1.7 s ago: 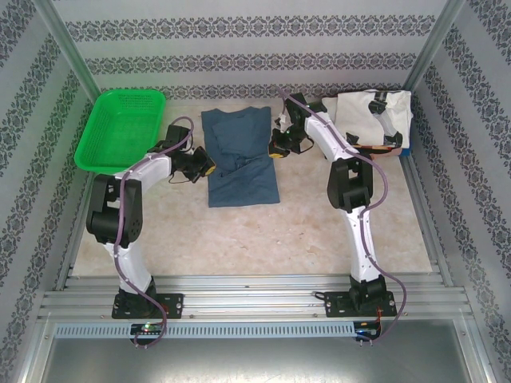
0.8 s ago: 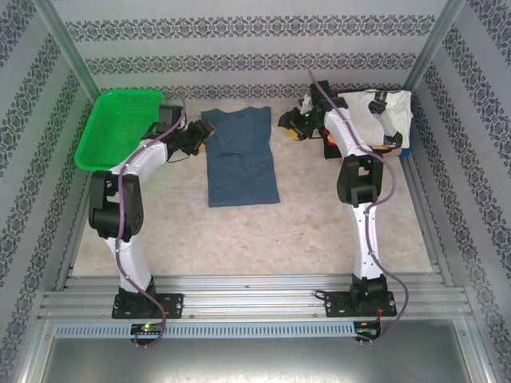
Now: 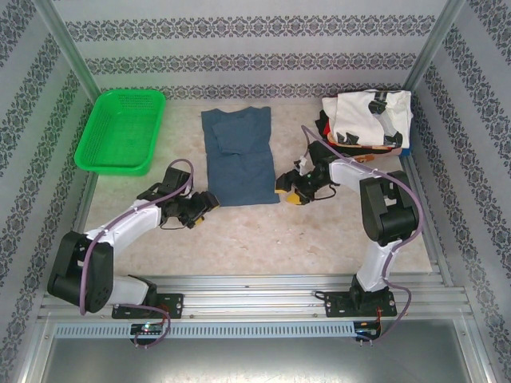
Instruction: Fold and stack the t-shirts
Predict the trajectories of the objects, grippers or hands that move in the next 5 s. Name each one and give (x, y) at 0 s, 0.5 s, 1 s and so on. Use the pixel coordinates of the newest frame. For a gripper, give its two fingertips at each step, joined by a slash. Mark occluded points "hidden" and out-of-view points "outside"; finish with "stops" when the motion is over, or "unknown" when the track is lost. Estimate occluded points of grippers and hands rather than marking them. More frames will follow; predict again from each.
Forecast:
blue t-shirt: (240, 156) (240, 155) (240, 153) (246, 174) (256, 200) (257, 194) (255, 191) (257, 189) stops
robot's left gripper: (204, 217)/(217, 206) (208, 214)/(219, 204) (217, 198)/(220, 195) (214, 200)/(215, 200) (224, 251)/(224, 250) (212, 215)/(213, 215) (219, 178)/(220, 178) (232, 167)/(232, 167) (228, 147)/(236, 137) (218, 140)/(233, 128) (222, 175)/(239, 164)
robot's right gripper: (275, 191)/(286, 200) (270, 196)/(281, 204) (270, 190)/(271, 191) (277, 200)/(277, 201) (287, 242)/(288, 242) (289, 210)/(289, 210) (288, 183)/(288, 183) (292, 176)/(293, 176) (297, 144)/(306, 153) (304, 167)/(319, 178) (283, 184)/(299, 192)

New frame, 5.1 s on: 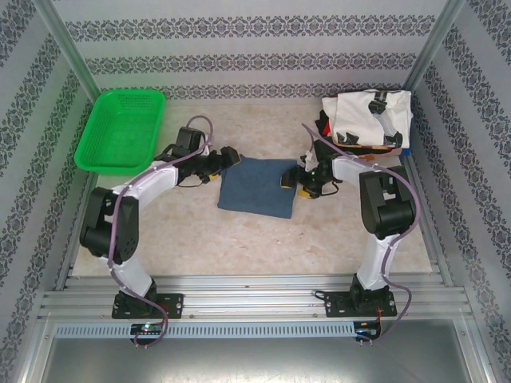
blue t-shirt: (259, 186) (259, 186) (249, 183) (250, 174) (291, 142) (323, 114) (338, 104) (357, 94) (354, 90) (359, 89) (368, 98)
robot's left gripper: (221, 172)/(238, 161) (185, 128)/(211, 125) (154, 142)/(185, 139) (147, 159)/(179, 156) (151, 164)/(182, 160) (149, 160)/(181, 157) (149, 157)/(180, 155) (142, 152)/(175, 150) stops
robot's right gripper: (282, 186)/(298, 193) (280, 186)/(296, 191) (273, 186)/(281, 186) (272, 167)/(273, 167) (311, 124)/(312, 123) (331, 103)/(332, 103) (366, 90)/(367, 90) (381, 85)/(382, 85) (356, 68)/(357, 68) (376, 76)/(377, 76) (393, 86)/(394, 87)

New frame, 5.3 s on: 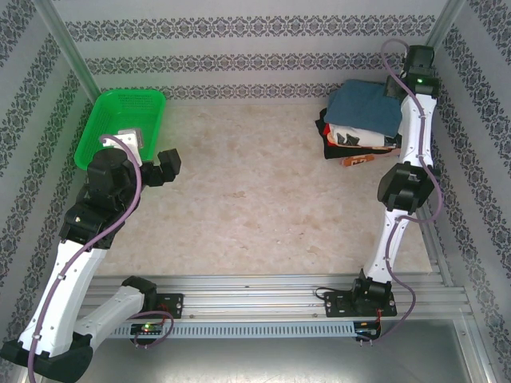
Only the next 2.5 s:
robot's left gripper: (138, 154)/(172, 151) (138, 157)/(172, 155) (147, 199)/(177, 195) (142, 201)/(172, 198) (142, 184)/(170, 181) (148, 175)/(174, 174)
robot's right gripper: (395, 88)/(414, 91) (388, 116)/(412, 124) (353, 185)/(383, 191) (331, 174)/(358, 175) stops

